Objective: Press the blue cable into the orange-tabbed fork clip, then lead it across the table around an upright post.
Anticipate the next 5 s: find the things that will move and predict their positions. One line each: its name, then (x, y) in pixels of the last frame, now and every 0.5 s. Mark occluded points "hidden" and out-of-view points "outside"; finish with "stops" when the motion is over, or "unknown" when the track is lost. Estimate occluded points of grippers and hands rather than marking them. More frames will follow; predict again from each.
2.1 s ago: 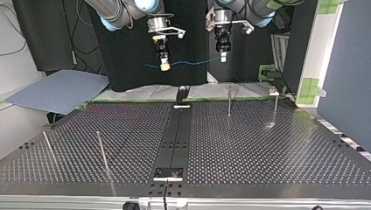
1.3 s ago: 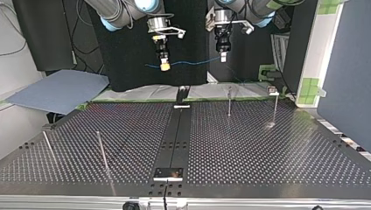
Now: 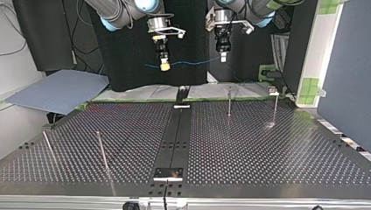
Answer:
blue cable: (204, 62) (204, 60) (204, 59) (205, 58) (208, 61) (209, 65) (212, 74) (220, 76) (223, 77) (225, 79) (224, 75)
robot's left gripper: (223, 61) (223, 61) (223, 56) (223, 55) (223, 55) (223, 61) (230, 72) (241, 72) (246, 78) (247, 78) (245, 81)
robot's right gripper: (166, 67) (166, 67) (166, 67) (166, 67) (176, 63) (172, 68) (172, 83) (181, 82) (189, 84) (192, 80) (190, 74)

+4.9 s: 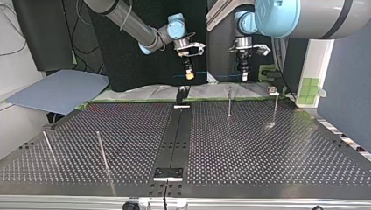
blue cable: (224, 75) (225, 76) (224, 78) (223, 79) (223, 81) (223, 82) (225, 85) (226, 87) (226, 89) (226, 90) (226, 93)
robot's left gripper: (245, 80) (246, 76) (241, 71) (242, 76) (241, 76) (241, 76) (246, 85) (245, 85) (244, 87) (244, 92) (245, 101)
robot's right gripper: (191, 75) (191, 79) (190, 85) (189, 88) (186, 91) (186, 92) (186, 92) (186, 92) (186, 92) (188, 95) (183, 96)

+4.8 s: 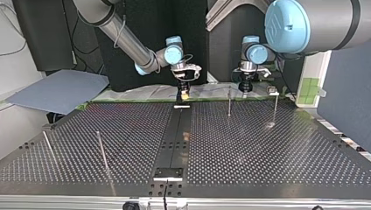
robot's left gripper: (245, 98) (245, 102) (246, 106) (246, 108) (248, 105) (245, 93) (240, 89) (234, 76) (234, 78) (233, 83) (236, 83)
robot's right gripper: (186, 95) (180, 98) (178, 102) stops

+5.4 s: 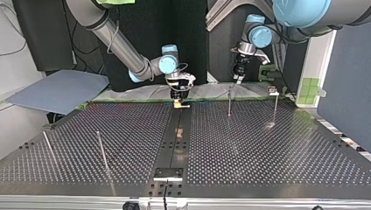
robot's left gripper: (237, 81) (237, 81) (232, 81) (223, 89) (214, 86) (215, 87) (215, 93) (215, 95) (213, 98) (215, 100) (215, 100)

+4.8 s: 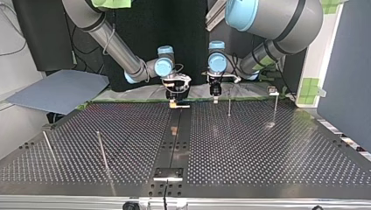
blue cable: (218, 97) (218, 97) (218, 97) (214, 103) (210, 109) (206, 115) (202, 131) (198, 146) (188, 154) (178, 160) (167, 163)
robot's left gripper: (215, 100) (216, 101) (215, 102) (211, 108) (210, 112) (212, 118) (211, 136) (209, 151) (205, 158) (197, 170) (178, 163)
robot's right gripper: (174, 103) (174, 103) (174, 103) (170, 107) (166, 117) (163, 125) (156, 135) (149, 142) (132, 154) (115, 160) (101, 162)

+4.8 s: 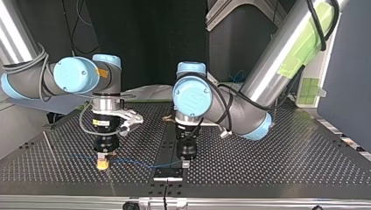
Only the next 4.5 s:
blue cable: (172, 163) (158, 164) (149, 168) (138, 159) (131, 158) (130, 156) (130, 152) (134, 146) (139, 143) (143, 141)
robot's left gripper: (185, 167) (169, 164) (154, 175) (137, 161) (132, 163) (134, 160) (138, 156) (140, 150) (140, 146) (138, 146)
robot's right gripper: (106, 162) (90, 162) (80, 160) (65, 159) (54, 159) (49, 156) (42, 154) (47, 149) (66, 137) (84, 127)

